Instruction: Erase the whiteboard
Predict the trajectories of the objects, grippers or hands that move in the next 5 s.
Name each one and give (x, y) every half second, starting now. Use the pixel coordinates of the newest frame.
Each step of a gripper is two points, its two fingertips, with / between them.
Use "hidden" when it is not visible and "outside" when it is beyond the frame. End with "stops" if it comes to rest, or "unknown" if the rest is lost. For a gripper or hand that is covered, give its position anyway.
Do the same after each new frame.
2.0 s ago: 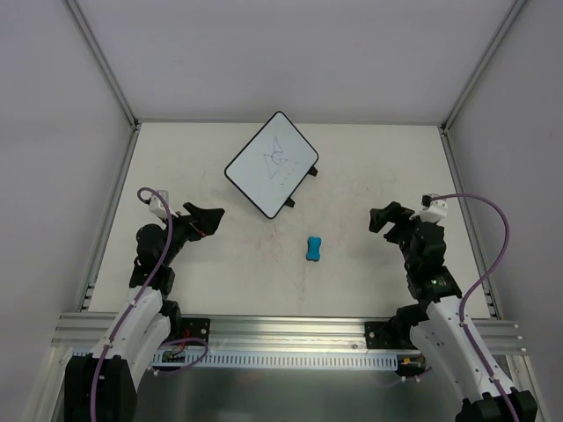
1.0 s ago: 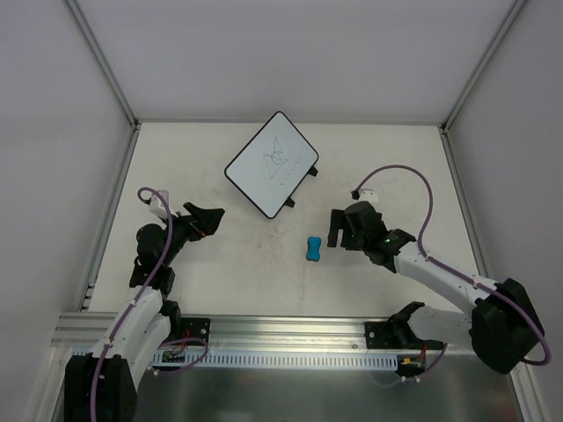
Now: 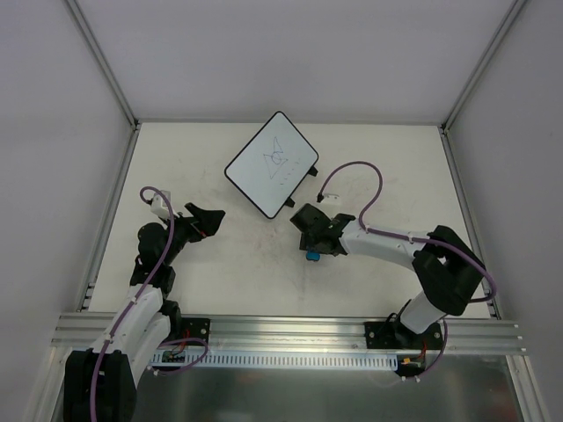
blue bone-shaped eraser: (313, 249) (313, 249) (312, 249) (308, 239) (299, 192) (288, 153) (284, 144) (282, 141) (279, 139) (276, 143) (275, 145)
robot's left gripper: (204, 216)/(223, 210) (204, 216)/(223, 211) (204, 216)/(223, 210) (204, 216)/(223, 210) (204, 216)/(223, 210) (207, 211)/(224, 205) (214, 188)/(230, 184) (223, 177)/(236, 174) (230, 173)/(241, 171) (237, 172)/(241, 171) (240, 170)/(241, 170)
robot's right gripper: (308, 244)/(325, 246) (307, 245)/(320, 247) (308, 247)/(317, 248) (308, 244)/(316, 245) (289, 193)/(297, 192) (279, 147)/(287, 146) (282, 142)/(289, 141) (278, 140)/(284, 139) (275, 138)/(282, 138) (271, 143)/(278, 142) (271, 143)/(278, 143)

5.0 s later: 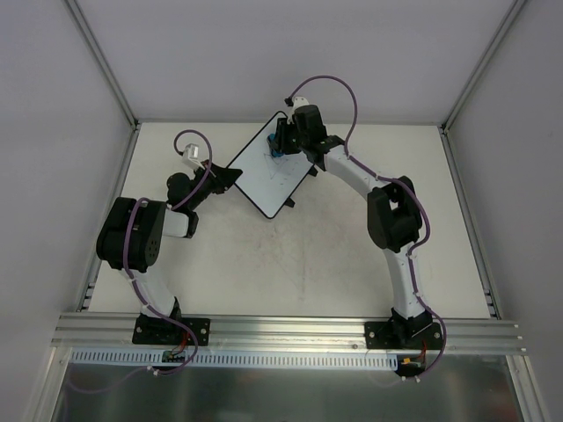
blue bone-shaped eraser: (275, 145) (276, 149) (274, 148) (288, 149) (291, 149) (279, 143) (263, 144) (270, 145) (292, 150) (300, 154) (300, 155)
robot's right gripper: (272, 143)/(278, 143) (272, 146)/(278, 146) (270, 146)/(277, 146) (286, 147)/(292, 148) (287, 147)/(293, 149) (274, 141)/(280, 141) (257, 144)/(264, 143) (267, 144)/(274, 144) (290, 149)/(296, 151) (299, 152)/(305, 156) (297, 152)/(303, 155)

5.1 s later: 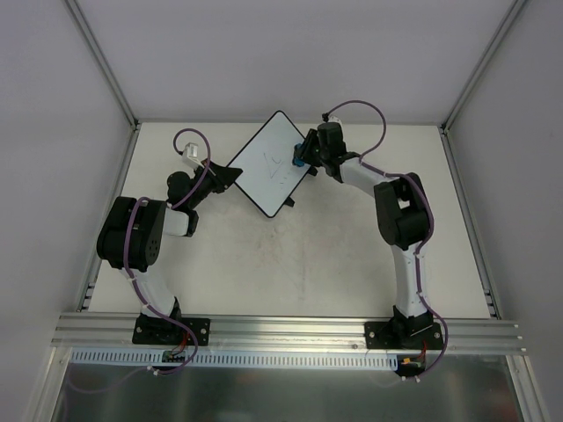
blue bone-shaped eraser: (299, 155) (264, 156) (257, 159) (273, 161) (290, 164) (295, 167) (279, 171) (258, 175) (262, 175) (281, 180) (288, 184)
robot's right gripper: (295, 153)/(301, 155) (259, 157)/(266, 155) (251, 159)/(258, 157) (273, 159)/(279, 160) (289, 161)/(294, 164) (291, 165)/(297, 169) (274, 171)/(280, 171) (254, 176)/(260, 174) (259, 174)/(265, 175) (277, 179)/(283, 181) (284, 181)/(290, 184)

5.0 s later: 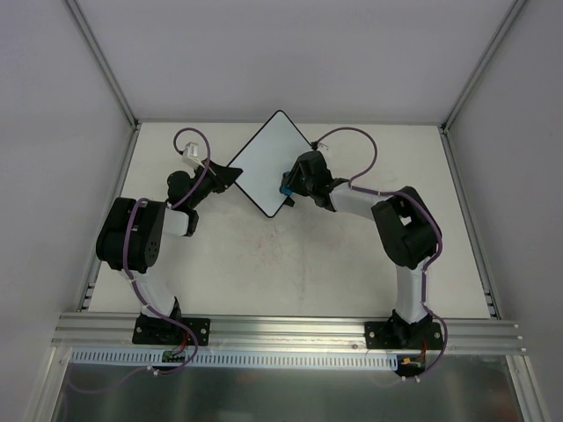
blue bone-shaped eraser: (288, 184) (292, 178) (299, 165) (303, 155) (307, 151) (302, 153) (289, 156) (293, 163) (317, 185) (340, 211) (345, 218)
black-framed whiteboard: (272, 164) (272, 163) (271, 161) (271, 160) (271, 160) (271, 160) (270, 160) (276, 165) (281, 170) stops
robot's right gripper: (284, 181)/(290, 184) (288, 175)/(293, 178) (294, 160)/(299, 164) (299, 147)/(304, 151) (305, 147)/(310, 151) (304, 149)/(308, 152) (288, 154)/(293, 157) (277, 173)/(283, 174) (314, 182)/(321, 182) (339, 217)/(346, 217) (340, 218)/(348, 218)

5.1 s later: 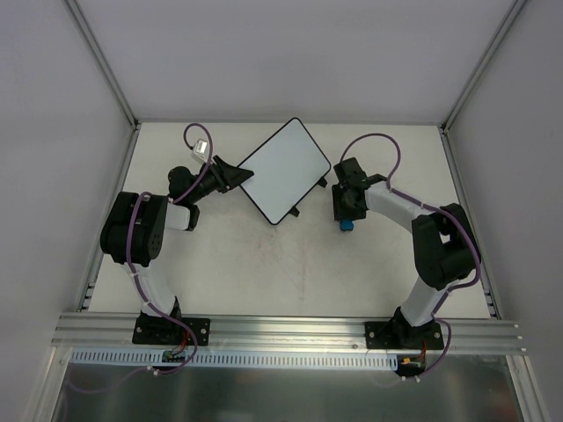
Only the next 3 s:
robot's left gripper: (249, 174)/(253, 172) (248, 174)/(254, 171) (241, 174)/(252, 171) (225, 189)/(242, 186) (207, 211)/(228, 207) (199, 222)/(222, 220) (197, 223)/(221, 222)
robot's right gripper: (338, 218)/(350, 218) (334, 220)/(350, 219) (330, 214)/(358, 213) (338, 207)/(367, 207) (354, 220)/(384, 218) (351, 231)/(380, 229) (349, 228)/(378, 225)

